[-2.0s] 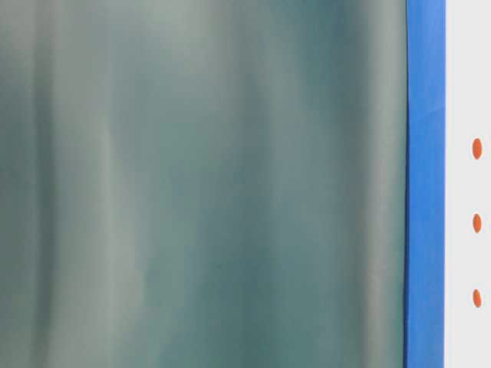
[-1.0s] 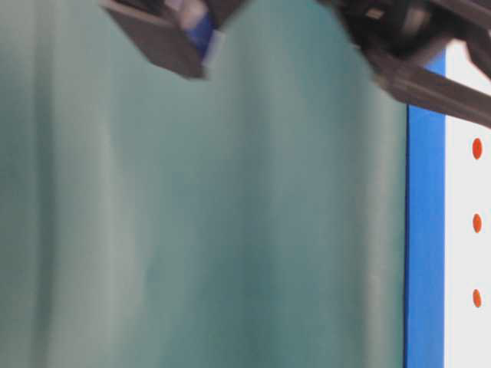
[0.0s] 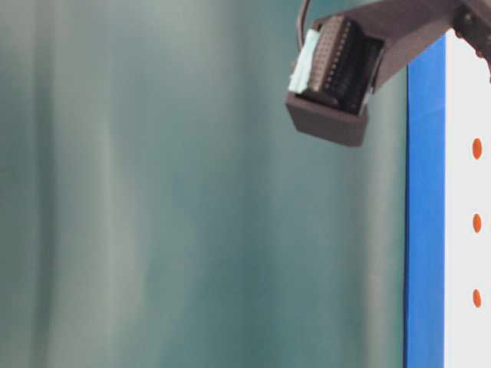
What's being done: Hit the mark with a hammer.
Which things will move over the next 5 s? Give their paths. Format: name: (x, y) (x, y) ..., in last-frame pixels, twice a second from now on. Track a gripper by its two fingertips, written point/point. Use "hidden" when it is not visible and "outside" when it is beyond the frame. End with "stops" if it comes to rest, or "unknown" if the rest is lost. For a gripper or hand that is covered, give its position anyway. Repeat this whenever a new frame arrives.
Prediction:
wooden mallet: hidden hidden (451, 212) (354, 261) (309, 258) (251, 261) (223, 264) (223, 263) (225, 263) (229, 263) (234, 263)
robot's left gripper: outside outside outside outside outside outside outside outside outside outside (216, 348)/(170, 364)
robot's right gripper: outside outside (407, 208)/(408, 212) (361, 232)/(362, 231) (331, 228)/(330, 225) (269, 233)/(260, 233) (237, 238)/(224, 238) (237, 238)/(224, 237) (237, 238)/(224, 237) (245, 236)/(232, 236) (244, 236)/(231, 236)

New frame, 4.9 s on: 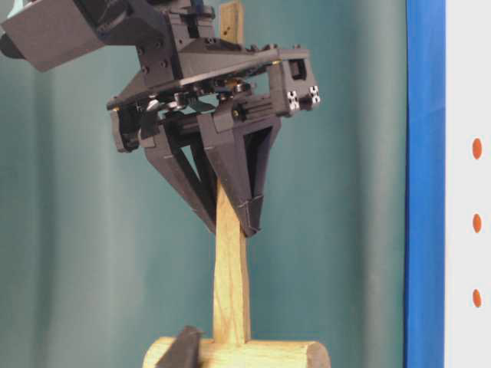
wooden mallet: (232, 263) (242, 262) (252, 260) (263, 259) (273, 257) (276, 257) (276, 257) (283, 250) (298, 232) (314, 214) (295, 209)
robot's left gripper: (206, 347)/outside (209, 350)/(181, 360) (211, 351)/(183, 360) (216, 352)/(196, 364) (212, 358)/outside (212, 358)/outside (213, 358)/outside (211, 356)/outside outside outside outside
robot's right gripper: (245, 236)/(232, 236) (252, 233)/(239, 233) (293, 226)/(240, 229) (292, 206)/(233, 211) (311, 195)/(270, 200) (328, 203)/(315, 203) (324, 203)/(321, 203) (324, 203)/(321, 203) (334, 177)/(332, 177) (354, 127)/(351, 129) (334, 138)/(332, 138)

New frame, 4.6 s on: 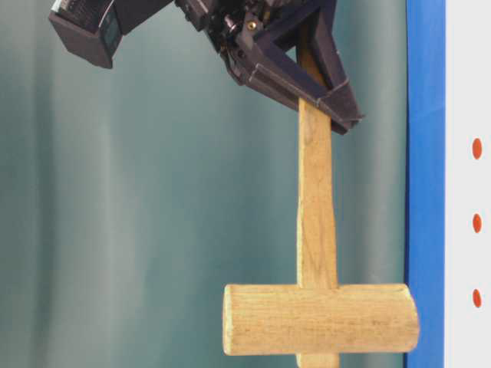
wooden mallet: (317, 211) (291, 209) (311, 211) (408, 210) (308, 171) (287, 138) (391, 130) (359, 121) (385, 90) (404, 73) (353, 79)
robot's right gripper: (354, 127)/(352, 128) (329, 141)/(327, 141) (345, 143)/(343, 143) (456, 133)/(453, 133) (333, 131)/(331, 131) (292, 69)/(291, 70) (457, 47)/(454, 48) (345, 38)/(344, 39) outside outside outside

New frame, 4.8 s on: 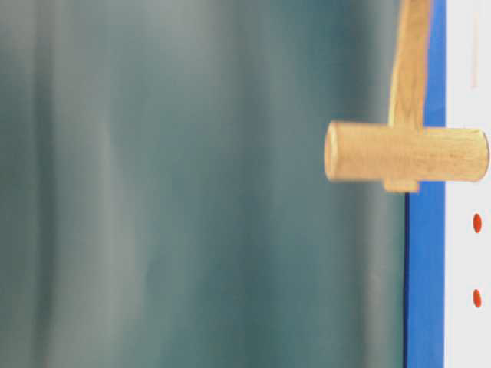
wooden mallet: (409, 74) (280, 84) (287, 197) (298, 246) (305, 265) (305, 265) (304, 265) (307, 266) (357, 301) (377, 304) (388, 299)
robot's right gripper: outside (334, 1)/(333, 2) (334, 97)/(333, 97) (344, 212)/(342, 211) (343, 212)/(342, 212) (343, 212)/(342, 212) (343, 212)/(341, 212) (343, 212)/(342, 211) (351, 219)/(332, 208) (339, 222)/(321, 210) (338, 223)/(321, 210)

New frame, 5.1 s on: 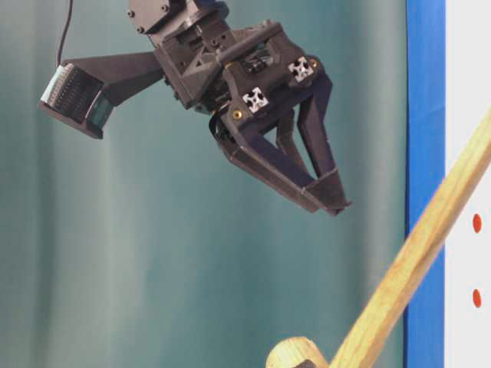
wooden mallet: (390, 297) (362, 288) (351, 281) (348, 280) (346, 280) (369, 246) (365, 235) (418, 271) (460, 299) hidden hidden
robot's right gripper: (339, 223)/(322, 210) (433, 246)/(396, 226) (430, 243)/(416, 235) (424, 240)/(419, 237) (414, 241)/(409, 238) (409, 160)/(404, 160) (390, 138)/(386, 138) (451, 148)/(446, 150) outside outside outside

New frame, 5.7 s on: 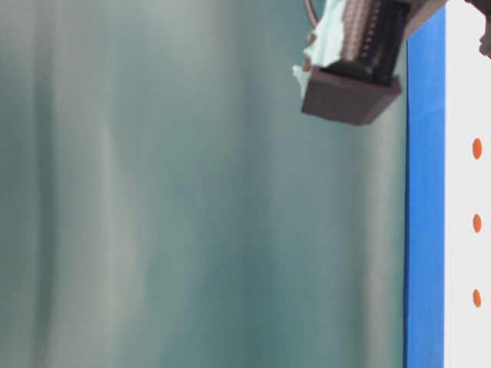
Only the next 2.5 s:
robot's right gripper: outside outside (381, 191)/(359, 198) (270, 43)/(279, 64) outside outside

